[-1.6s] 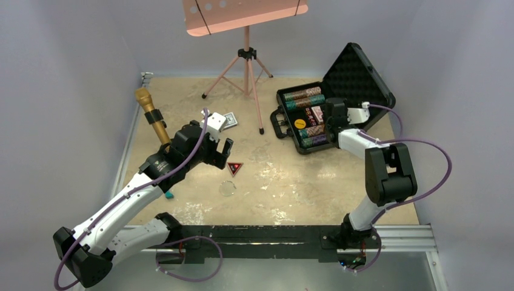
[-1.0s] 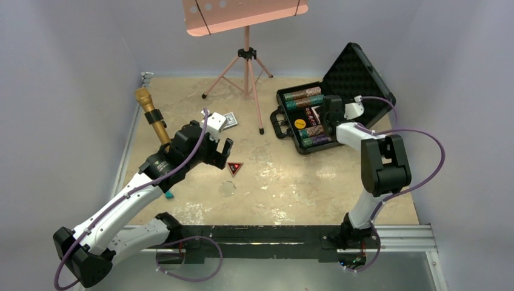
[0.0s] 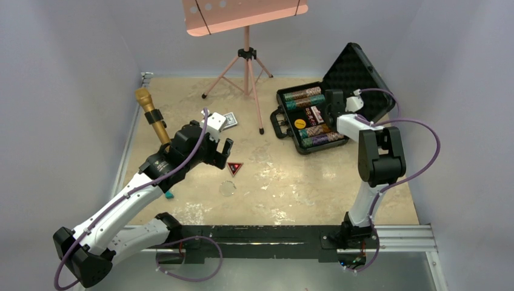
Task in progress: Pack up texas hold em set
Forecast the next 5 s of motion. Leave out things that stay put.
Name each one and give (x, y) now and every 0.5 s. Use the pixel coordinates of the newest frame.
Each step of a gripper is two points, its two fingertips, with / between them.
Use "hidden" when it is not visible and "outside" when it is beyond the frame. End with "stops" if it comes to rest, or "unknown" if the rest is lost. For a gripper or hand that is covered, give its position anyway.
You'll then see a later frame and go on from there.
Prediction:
robot's left gripper: (207, 140)/(229, 152) (207, 140)/(229, 152) (207, 140)/(229, 152) (206, 140)/(228, 152) (206, 140)/(228, 152) (206, 140)/(228, 152) (206, 140)/(228, 152) (214, 132)/(235, 140) (211, 115)/(231, 120) (214, 112)/(233, 116) (217, 118)/(235, 121)
robot's right gripper: (321, 107)/(328, 119) (323, 106)/(330, 115) (319, 107)/(326, 115) (321, 103)/(325, 107) (317, 100)/(320, 102) (319, 108)/(321, 109) (317, 102)/(323, 105) (301, 103)/(311, 104) (297, 114)/(307, 112) (299, 118)/(309, 115) (301, 122)/(312, 119)

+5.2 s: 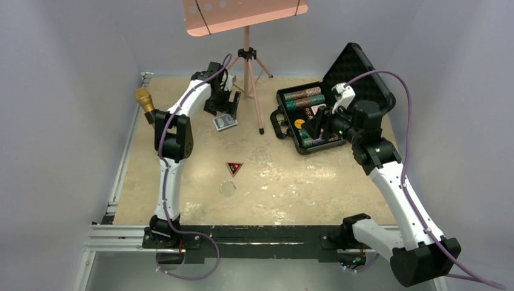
blue card deck: (226, 121) (224, 127) (228, 133) (230, 136) (230, 136) (233, 143) (243, 161) (251, 175) (256, 177) (257, 176) (285, 135)
robot's left gripper: (217, 115)/(235, 118) (217, 124)/(234, 126) (223, 136)/(241, 142) (219, 136)/(237, 142) (222, 140)/(239, 145) (223, 142)/(237, 146) (228, 144)/(241, 155) (240, 171)/(247, 188) (243, 174)/(249, 192) (239, 171)/(248, 194) (220, 146)/(238, 164)
robot's right gripper: (302, 124)/(312, 121) (303, 126)/(313, 123) (305, 128)/(315, 124) (306, 129)/(316, 125) (305, 130)/(315, 127) (304, 132)/(314, 129) (290, 139)/(298, 137) (270, 158)/(276, 155) (257, 171)/(262, 169) (254, 171)/(255, 171) (289, 131)/(291, 132)

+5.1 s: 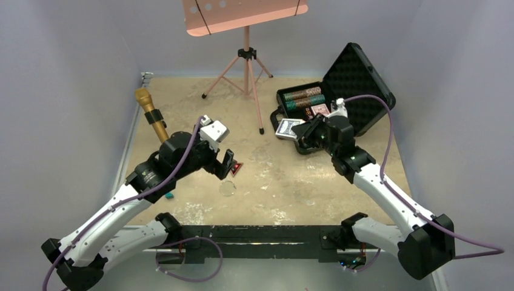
blue card deck: (289, 129) (304, 114) (303, 116) (301, 119) stops
robot's left gripper: (217, 144)/(236, 161) (210, 141)/(232, 155) stops
robot's right gripper: (293, 128)/(295, 129) (308, 115)/(309, 117) (306, 112)/(307, 114) (301, 115)/(302, 117) (298, 110)/(303, 123) (305, 111)/(313, 125) (300, 110)/(310, 122) (297, 112)/(307, 123) (297, 113)/(307, 125) stops

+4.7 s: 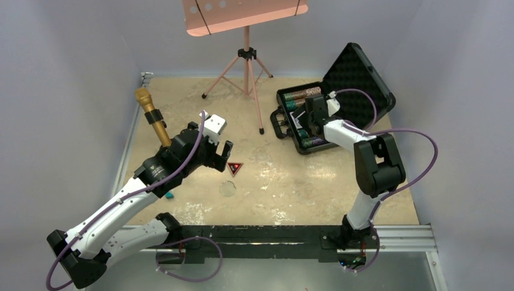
robot's left gripper: (206, 141)/(229, 153) (206, 141)/(229, 153) (206, 141)/(228, 153) (206, 141)/(228, 153) (205, 141)/(228, 154) (206, 141)/(228, 154) (211, 147)/(233, 160) (204, 157)/(227, 166) (180, 147)/(206, 152) stops
robot's right gripper: (294, 115)/(305, 126) (293, 114)/(304, 125) (292, 115)/(304, 125) (294, 112)/(307, 121) (299, 119)/(302, 121) (298, 119)/(303, 121) (299, 102)/(314, 106) (265, 134)/(282, 130) (234, 173)/(250, 165) (227, 171)/(243, 163) (227, 168)/(243, 161)

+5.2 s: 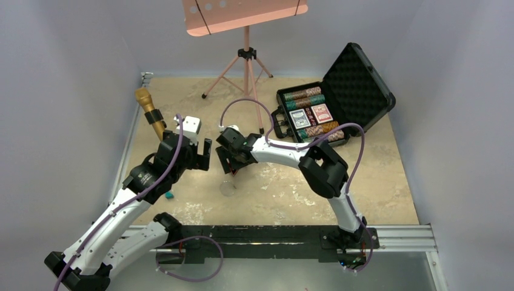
red and black triangular marker: (234, 168) (234, 168) (235, 168) (235, 168) hidden (313, 109) (320, 109) (321, 114) stops
robot's right gripper: (228, 169)/(244, 162) (229, 168)/(244, 162) (230, 167)/(243, 162) (235, 165)/(247, 160) (282, 120)/(296, 117) (312, 110)/(324, 105) (318, 108)/(330, 103) (316, 115)/(328, 111) (317, 114)/(329, 110) (316, 114)/(331, 109) (316, 112)/(332, 107)

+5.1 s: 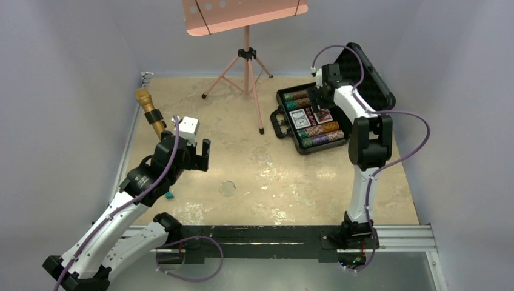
robot's right gripper: (317, 110)/(333, 105) (309, 98)/(326, 96) (262, 147)/(277, 142) (231, 186)/(247, 179) (218, 193)/(235, 186) (220, 191)/(237, 184) (221, 191)/(236, 184) (223, 190)/(235, 184) (229, 170)/(241, 165) (286, 122)/(299, 121) (294, 116)/(305, 115)

